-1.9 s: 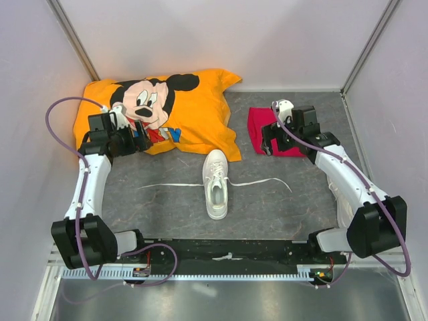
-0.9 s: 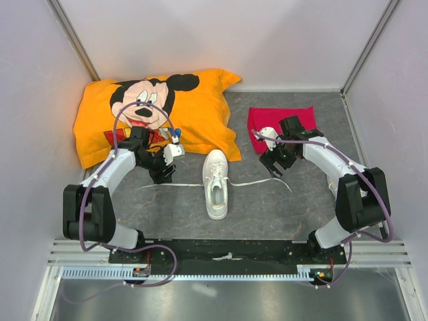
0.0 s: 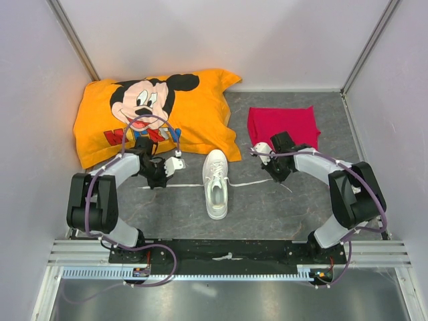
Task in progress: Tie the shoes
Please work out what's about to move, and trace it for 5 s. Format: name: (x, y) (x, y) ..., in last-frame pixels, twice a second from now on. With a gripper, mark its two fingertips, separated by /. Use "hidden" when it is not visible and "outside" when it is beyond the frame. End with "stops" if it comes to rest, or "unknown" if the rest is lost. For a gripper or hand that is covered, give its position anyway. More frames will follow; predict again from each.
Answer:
white shoelace: (216, 179) (210, 172) (203, 170) (195, 181) (194, 186) (201, 182) (204, 174) (204, 168) stops
robot's left gripper: (166, 186)/(166, 186) (167, 161)/(167, 161) (165, 181)/(165, 181) (165, 207)/(165, 207) (165, 211)/(165, 211) (172, 199)/(172, 199) (193, 140)/(193, 140) (193, 120)/(193, 120) (188, 131)/(188, 131) stops
robot's right gripper: (275, 180)/(275, 180) (251, 126)/(251, 126) (189, 138)/(189, 138) (157, 173)/(157, 173) (157, 189)/(158, 179) (172, 152)/(179, 138) (221, 150)/(227, 136) (210, 183)/(209, 166) (190, 193)/(187, 180) (194, 196)/(190, 185) (193, 193)/(192, 192)

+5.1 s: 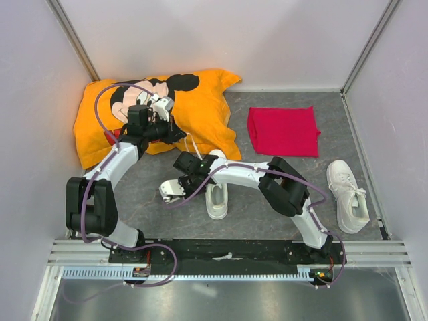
white shoelace: (202, 170) (198, 174) (197, 175) (197, 175) (197, 175) (198, 173) (205, 173) (208, 185) stops
robot's left gripper: (186, 134)/(186, 134) (183, 142)/(183, 142) (178, 147)/(178, 147) (179, 147)/(179, 147) (179, 146)/(179, 146) (179, 144)/(179, 144) (178, 172)/(178, 172) (176, 217)/(176, 217) (182, 177)/(183, 186) (205, 161)/(208, 165) (211, 166)/(213, 170)
robot's right gripper: (193, 192)/(193, 192) (185, 183)/(185, 183) (188, 188)/(186, 179) (193, 194)/(191, 187) (192, 191)/(192, 191) (184, 182)/(184, 182) (213, 170)/(213, 170) (228, 179)/(228, 179) (229, 179)/(229, 179) (227, 173)/(227, 173) (223, 174)/(223, 174)

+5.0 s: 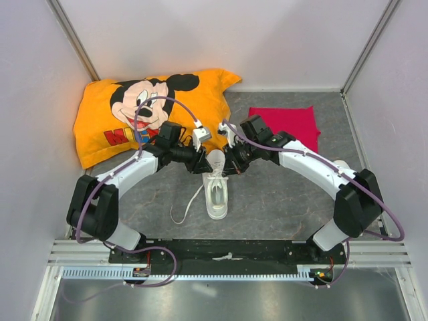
robot's left gripper: (211, 167)/(213, 170) (213, 171)/(213, 171) (214, 164)/(214, 164) (215, 170)/(215, 170) (214, 176)/(214, 176) (212, 180)/(212, 180) (209, 182)/(210, 182) (209, 174)/(210, 177) (204, 163)/(207, 166) (209, 166)/(211, 169) (211, 168)/(213, 170)
robot's right gripper: (223, 174)/(223, 174) (223, 176)/(223, 176) (221, 171)/(221, 171) (217, 172)/(217, 172) (216, 169)/(216, 169) (214, 172)/(214, 172) stops

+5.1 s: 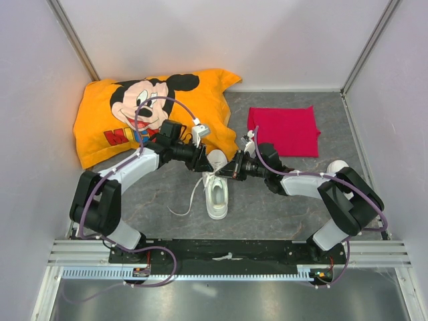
white shoelace: (205, 184) (205, 184) (205, 184) (205, 183) (204, 183) (204, 183) (204, 183) (204, 181) (209, 172) (216, 163) (213, 163)
robot's left gripper: (212, 167)/(214, 170) (213, 168)/(214, 170) (213, 172)/(214, 172) (213, 161)/(213, 161) (212, 156)/(212, 156) (212, 157)/(212, 157) (211, 156)/(211, 156) (211, 156)/(211, 156) (211, 149)/(211, 149) (193, 139)/(193, 139) (169, 142)/(169, 142)
robot's right gripper: (216, 173)/(216, 173) (216, 173)/(216, 173) (216, 172)/(216, 172) (217, 172)/(217, 172) (213, 174)/(222, 167) (199, 201)/(199, 182) (188, 218)/(181, 203) (186, 214)/(186, 214) (190, 177)/(190, 177) (248, 161)/(248, 161) (285, 163)/(285, 163)

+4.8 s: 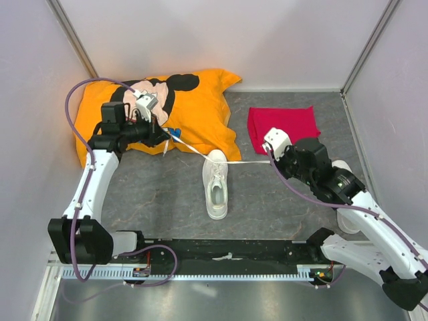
white shoelace: (214, 160) (212, 168) (209, 174) (208, 176) (209, 177) (212, 182) stops
robot's left gripper: (170, 136)/(170, 136) (158, 149)/(158, 149) (146, 164)/(146, 164) (140, 173)/(140, 173) (145, 178)/(145, 178) (158, 188)/(158, 189) (157, 165)/(165, 173) (178, 161)/(182, 176) (196, 176)/(197, 182) (201, 181)/(201, 186) (204, 183)/(204, 186)
robot's right gripper: (274, 158)/(274, 158) (287, 169)/(287, 169) (291, 178)/(291, 178) (291, 177)/(291, 177) (288, 183)/(288, 183) (273, 187)/(273, 186) (265, 178)/(276, 160) (253, 165)/(263, 144) (256, 178)/(264, 158) (260, 183)/(270, 164) (261, 183)/(270, 165)

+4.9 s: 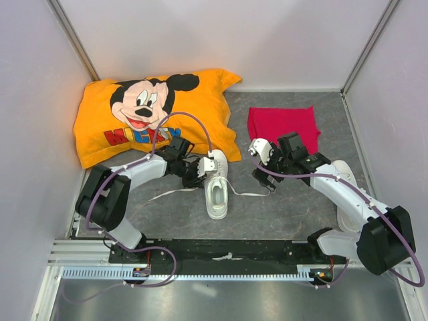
white shoelace: (213, 185) (214, 183) (219, 180) (221, 179) (220, 178) (218, 169) (210, 168) (209, 174) stops
robot's left gripper: (203, 183)/(204, 186) (203, 182)/(203, 182) (206, 169)/(206, 169) (211, 163)/(211, 163) (211, 164)/(211, 164) (210, 168)/(210, 168) stops
robot's right gripper: (261, 183)/(270, 164) (261, 185)/(271, 167) (263, 191)/(268, 174) (263, 194)/(267, 181) (266, 191)/(266, 190) (252, 142)/(252, 142) (195, 137)/(195, 137) (199, 151)/(204, 138) (214, 159)/(216, 147) (212, 167)/(213, 160) (212, 165)/(212, 165)

